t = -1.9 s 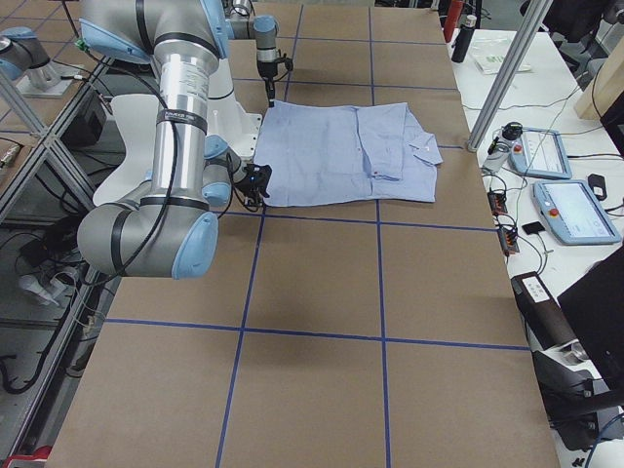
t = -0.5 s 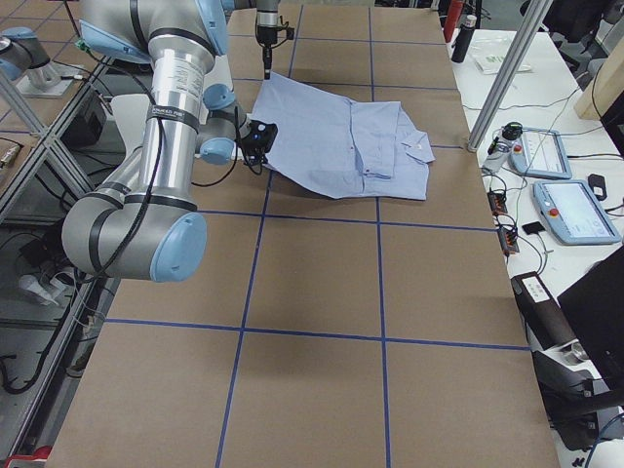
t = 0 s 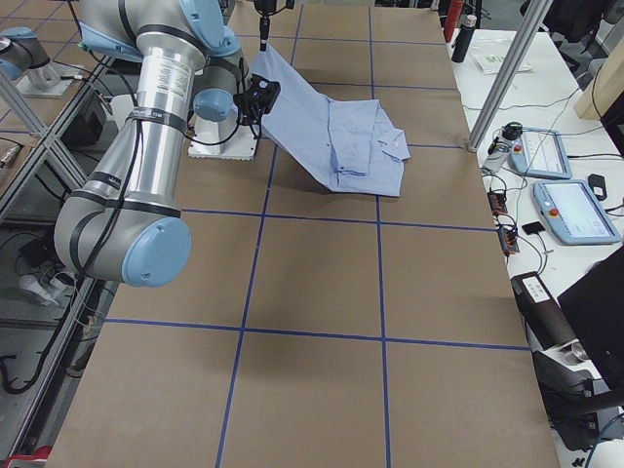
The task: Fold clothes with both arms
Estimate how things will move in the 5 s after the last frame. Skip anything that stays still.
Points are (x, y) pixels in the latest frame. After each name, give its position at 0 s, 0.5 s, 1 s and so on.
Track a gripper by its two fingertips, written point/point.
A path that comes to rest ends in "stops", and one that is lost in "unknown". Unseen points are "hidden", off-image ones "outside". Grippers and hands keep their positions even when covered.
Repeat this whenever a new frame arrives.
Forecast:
light blue shirt: (331, 133) (342, 143) (349, 146) (354, 146) (359, 148) stops
robot's left gripper: (265, 53)/(265, 53) (301, 69)/(301, 69) (339, 62)/(340, 62) (360, 62)/(360, 62) (377, 86)/(377, 86) (380, 97)/(380, 97) (380, 96)/(380, 98) (373, 83)/(373, 91) (354, 86)/(353, 92) (334, 97)/(333, 102) (328, 104)/(328, 107)
robot's right gripper: (260, 124)/(260, 124) (299, 137)/(299, 137) (346, 133)/(346, 133) (374, 135)/(374, 135) (387, 158)/(387, 158) (391, 177)/(391, 177) (393, 177)/(392, 181) (393, 167)/(389, 183) (389, 164)/(385, 183) stops

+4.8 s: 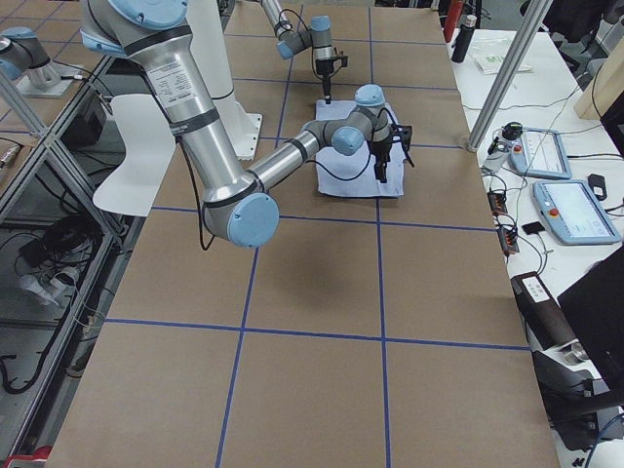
light blue shirt: (361, 148) (361, 148) (360, 148) (358, 145) (360, 140) (365, 135) (374, 131) (384, 126) stops
robot's left gripper: (331, 101)/(330, 105) (326, 106)/(325, 109) (324, 107)/(323, 109) (322, 105)/(322, 105) (332, 94)/(332, 94) (376, 89)/(376, 89) (415, 89)/(415, 89) (413, 73)/(411, 79) (394, 67)/(393, 74) (370, 75)/(370, 79) (367, 76)/(367, 80)
robot's right gripper: (388, 163)/(384, 182) (387, 162)/(383, 181) (386, 160)/(383, 179) (385, 159)/(382, 178) (384, 159)/(381, 178) (383, 158)/(380, 177) (381, 154)/(378, 174) (375, 150)/(371, 170) (362, 146)/(354, 164) (350, 146)/(339, 161) (339, 150)/(329, 162)

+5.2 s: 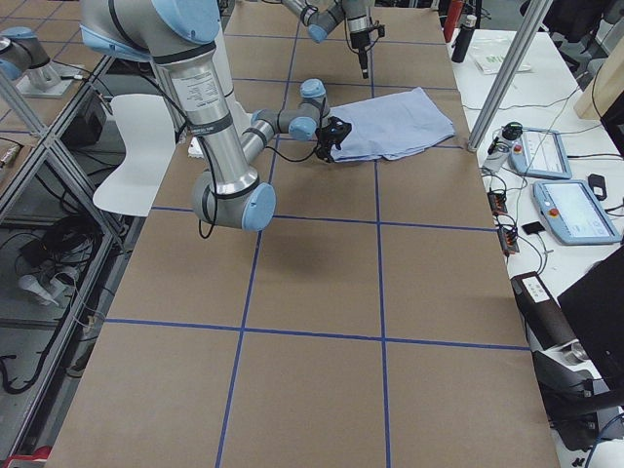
light blue shirt: (388, 125) (388, 125) (388, 125) (388, 125) (384, 127) (381, 128) (374, 130) (363, 132) stops
robot's left gripper: (367, 76)/(367, 80) (367, 76)/(367, 80) (367, 76)/(367, 80) (366, 76)/(367, 80) (366, 76)/(367, 80) (366, 76)/(366, 81) (365, 77)/(365, 82) (357, 81)/(356, 85) (331, 87)/(331, 90) (309, 96)/(313, 100) (301, 104)/(307, 108)
robot's right gripper: (337, 151)/(327, 162) (339, 151)/(332, 160) (340, 152)/(333, 160) (339, 152)/(334, 158) (337, 154)/(337, 154) (332, 148)/(332, 149) (308, 138)/(308, 138) (314, 134)/(308, 142) (328, 131)/(321, 149) (330, 139)/(325, 158) (331, 141)/(326, 160)

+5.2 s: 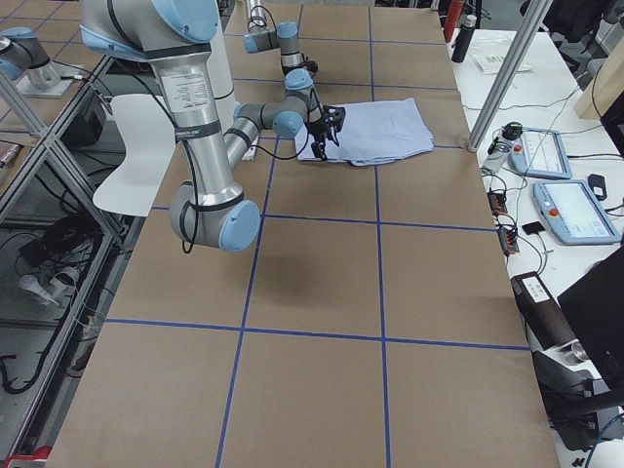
robot's right gripper: (331, 141)/(326, 160) (331, 141)/(326, 160) (331, 141)/(326, 160) (331, 141)/(326, 160) (330, 143)/(324, 162) (318, 143)/(307, 160) (315, 145)/(302, 159) (316, 145)/(303, 157) (314, 146)/(301, 158) stops

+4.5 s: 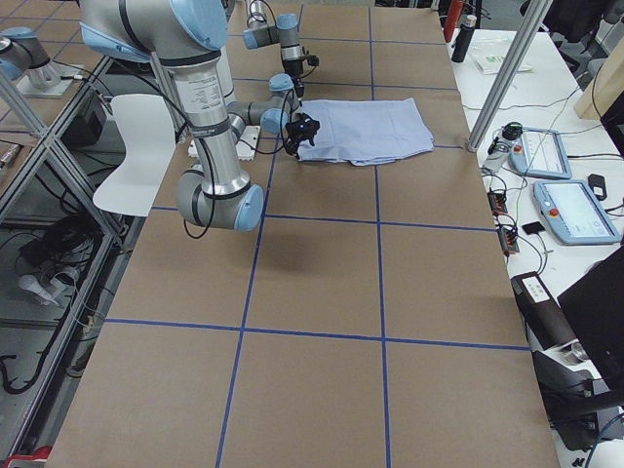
light blue shirt: (363, 132) (363, 132) (363, 132) (363, 131) (363, 131) (359, 130) (352, 130) (347, 131) (341, 131) (345, 130) (348, 130)
robot's left gripper: (301, 108)/(301, 108) (300, 108)/(301, 108) (300, 108)/(301, 108) (301, 108)/(301, 108) (301, 108)/(301, 108) (296, 102)/(297, 102) (285, 82)/(286, 82) (291, 79)/(292, 79) (329, 84)/(329, 84) (353, 85)/(353, 86) (364, 95)/(364, 96)
robot's right gripper: (312, 147)/(299, 159) (311, 147)/(298, 158) (310, 148)/(298, 158) (308, 148)/(301, 155) (306, 150)/(305, 150) (307, 134)/(307, 134) (283, 116)/(283, 116) (289, 115)/(289, 115) (324, 115)/(324, 115) (349, 117)/(349, 118) (364, 125)/(364, 126)

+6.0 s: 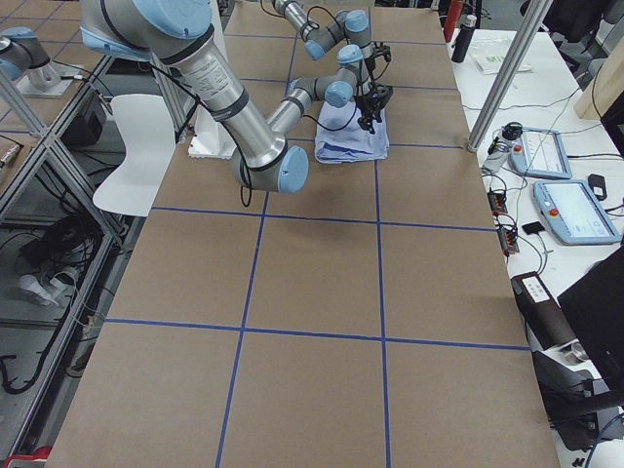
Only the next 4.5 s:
robot's left gripper: (373, 94)/(375, 101) (371, 76)/(370, 85) (371, 51)/(366, 60) (373, 13)/(365, 23) outside outside outside outside stops
robot's right gripper: (379, 124)/(373, 134) (376, 116)/(366, 132) (371, 118)/(365, 133) (373, 145)/(373, 163) (368, 201)/(376, 224) (332, 259)/(340, 289) (309, 281)/(314, 313) (304, 285)/(305, 320) (305, 291)/(305, 325) (312, 292)/(311, 325)

